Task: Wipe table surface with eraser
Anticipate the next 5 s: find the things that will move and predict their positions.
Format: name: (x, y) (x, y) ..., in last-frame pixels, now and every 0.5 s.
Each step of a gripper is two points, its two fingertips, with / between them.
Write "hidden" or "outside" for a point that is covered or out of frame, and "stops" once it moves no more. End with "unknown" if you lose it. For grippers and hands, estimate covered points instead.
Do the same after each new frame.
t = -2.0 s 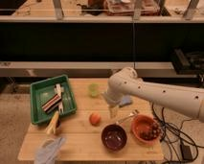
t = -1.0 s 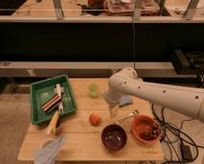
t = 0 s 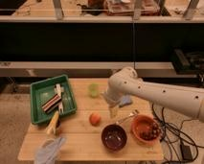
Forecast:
striped eraser: (52, 104) (52, 104) (52, 104) (52, 104) (52, 104) (52, 104) (51, 104) (54, 100) (66, 91) (85, 88) (93, 91)
robot's right gripper: (110, 114)/(99, 95) (105, 102)/(92, 85) (85, 90)/(70, 77) (66, 95)/(50, 83) (53, 106)/(40, 93) (55, 108)/(44, 97) (51, 105)/(48, 101) (52, 100)/(51, 99) (62, 86)/(61, 85) (82, 84)/(81, 83) (95, 87)/(95, 86)

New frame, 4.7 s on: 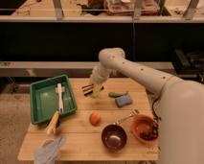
striped eraser: (93, 89) (93, 92) (94, 95) (101, 105) (100, 108) (96, 108) (93, 108) (91, 111) (97, 111) (107, 108) (107, 104)
red-orange apple: (95, 119) (95, 119) (95, 119) (95, 120) (95, 120) (96, 120) (96, 120) (98, 121) (98, 122) (96, 117) (93, 112)
robot's right gripper: (91, 86)/(90, 85) (95, 87)/(95, 86) (92, 92)/(92, 91) (99, 101)/(99, 100) (104, 107)/(104, 106) (102, 102)/(101, 101) (91, 104)/(90, 103) (88, 108)/(87, 107) (94, 107)/(94, 106) (107, 106)/(106, 105) (107, 101)/(107, 100)

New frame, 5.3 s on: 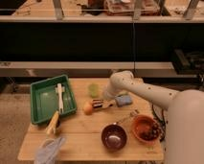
striped eraser: (103, 103) (91, 107) (94, 108) (105, 110) (106, 109) (96, 108) (87, 109) (88, 114) (103, 113) (109, 109) (96, 107)
red-orange apple: (89, 108) (77, 112) (75, 115) (79, 119) (85, 125) (86, 128) (86, 126) (90, 128) (90, 134) (83, 138) (74, 135)
green plastic tray: (53, 100) (49, 100) stops
robot's right gripper: (101, 100)/(100, 99) (88, 103)/(88, 102) (90, 105)/(90, 104) (105, 108)/(105, 107) (106, 104)/(105, 103) (94, 103)/(93, 102) (83, 106)/(82, 105) (85, 110)/(84, 109) (100, 109)/(100, 108) (107, 106)/(106, 105) (94, 103)/(93, 102)

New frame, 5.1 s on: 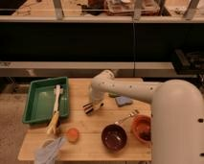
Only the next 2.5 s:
striped eraser: (93, 106) (84, 108) (90, 110) (102, 113) (104, 105) (94, 105)
red-orange apple: (73, 135) (73, 132) (73, 132) (75, 131) (73, 132) (72, 133)
robot's right gripper: (91, 103)/(90, 102) (80, 105)/(79, 104) (86, 107)/(86, 106) (100, 110)/(99, 109) (102, 103)/(101, 102) (92, 102)/(91, 101)

